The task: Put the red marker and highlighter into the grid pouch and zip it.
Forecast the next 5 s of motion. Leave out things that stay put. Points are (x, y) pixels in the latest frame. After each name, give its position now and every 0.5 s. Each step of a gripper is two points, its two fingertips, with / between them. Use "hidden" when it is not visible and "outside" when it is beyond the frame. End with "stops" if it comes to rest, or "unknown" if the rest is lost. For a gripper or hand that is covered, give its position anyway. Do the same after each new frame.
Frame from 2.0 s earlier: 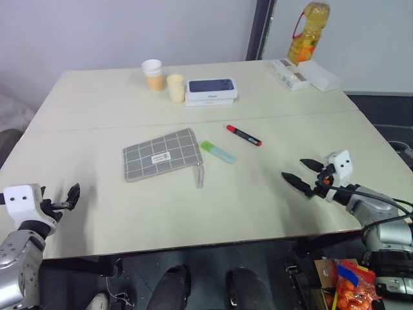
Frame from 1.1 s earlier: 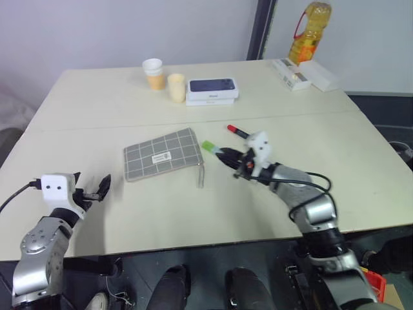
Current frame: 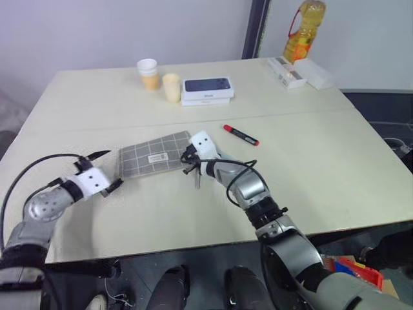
gray grid zipper pouch: (158, 154) (159, 152) (158, 155) (163, 151) (171, 147) (181, 146) (174, 142) (158, 143) (159, 140) (166, 139) (179, 145)
green-capped highlighter: (216, 152) (217, 152) (214, 152) (213, 152) (213, 152) (213, 152) (214, 152) (215, 152) (211, 145) (208, 145) (207, 151)
left gripper: (111, 150)/(123, 180) (138, 160)/(135, 170) (136, 167)/(135, 175) (140, 167)/(141, 174) (148, 166)/(150, 172) (159, 162)/(161, 166) (151, 158)/(154, 162) (138, 158)/(141, 162) (141, 154)/(143, 159) (147, 154)/(149, 159) (158, 158)/(159, 163)
right gripper: (181, 157)/(186, 150) (184, 159)/(188, 152) (188, 156)/(203, 141) (195, 159)/(212, 145) (201, 151)/(206, 148) (163, 170)/(168, 166) (169, 179)/(179, 170) (209, 163)/(217, 155) (216, 156)/(224, 148) (213, 158)/(221, 150) (213, 161)/(220, 153)

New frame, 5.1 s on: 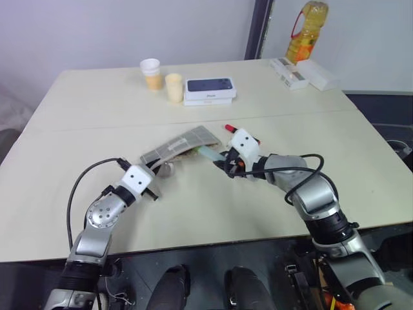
gray grid zipper pouch: (182, 146) (189, 158) (167, 143) (169, 141) (171, 140) (175, 141) (186, 145) (195, 145) (203, 137) (212, 128) (215, 127)
green-capped highlighter: (207, 152) (196, 165) (176, 142) (177, 140) (178, 139) (180, 139) hidden (205, 148) (212, 136) (219, 124) (224, 119)
red and black marker: (242, 135) (242, 135) (242, 135) (233, 140) (221, 146) (215, 151) (209, 156) (203, 157) (206, 144) (209, 131) (210, 127)
left gripper: (160, 159)/(161, 164) (172, 167)/(171, 174) (148, 156)/(151, 161) (150, 154)/(152, 159) (152, 153)/(154, 158) (156, 154)/(158, 159) (168, 160)/(169, 164) (179, 160)/(179, 167) (185, 152)/(186, 157) (191, 143)/(192, 148) (192, 141)/(194, 145)
right gripper: (213, 162)/(219, 154) (212, 173)/(218, 161) (241, 144)/(255, 134) (237, 149)/(247, 141) (231, 156)/(236, 150) (225, 161)/(230, 154) (217, 163)/(221, 156) (210, 165)/(215, 157) (204, 161)/(215, 150) (198, 157)/(215, 142) (202, 145)/(214, 134)

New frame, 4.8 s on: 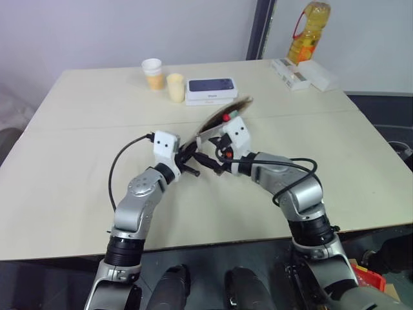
gray grid zipper pouch: (216, 125) (213, 129) (205, 139) (212, 125) (216, 125) (213, 121) (210, 124) (205, 119) (201, 118) (198, 118) (211, 124)
green-capped highlighter: (224, 119) hidden (212, 140) (217, 122) (223, 123) (221, 114) (221, 116) hidden hidden hidden (219, 120)
red and black marker: (212, 125) (207, 130) (200, 141) (206, 127) (210, 128) (210, 121) (210, 123) hidden hidden hidden (208, 127)
left gripper: (195, 141)/(197, 145) (188, 142)/(190, 145) (179, 149)/(181, 151) (187, 140)/(188, 144) (190, 141)/(192, 145) (189, 138)/(191, 142) (183, 139)/(185, 143) (181, 138)/(183, 142) (178, 137)/(179, 140) (174, 136)/(176, 139) (185, 141)/(187, 145)
right gripper: (192, 154)/(208, 139) (217, 132)/(221, 128) (243, 123)/(245, 120) (188, 163)/(203, 148) (189, 152)/(197, 145) (190, 149)/(193, 146) (196, 151)/(213, 138) (183, 148)/(196, 139) (203, 135)/(210, 129) (230, 119)/(232, 117) (207, 142)/(218, 136)

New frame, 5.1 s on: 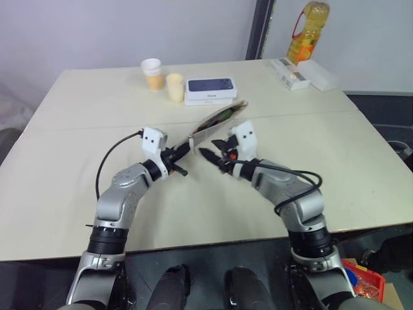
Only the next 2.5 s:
gray grid zipper pouch: (215, 126) (220, 129) (224, 130) (198, 131) (188, 141) (183, 153)
left gripper: (188, 142)/(190, 146) (192, 144)/(194, 147) (196, 143)/(197, 146) (172, 136)/(173, 138) (157, 147)/(162, 151) (145, 167)/(161, 180)
right gripper: (199, 148)/(211, 141) (198, 148)/(204, 143) (198, 145)/(200, 143) (234, 120)/(236, 117) (259, 125)/(264, 120) (243, 160)/(260, 149)

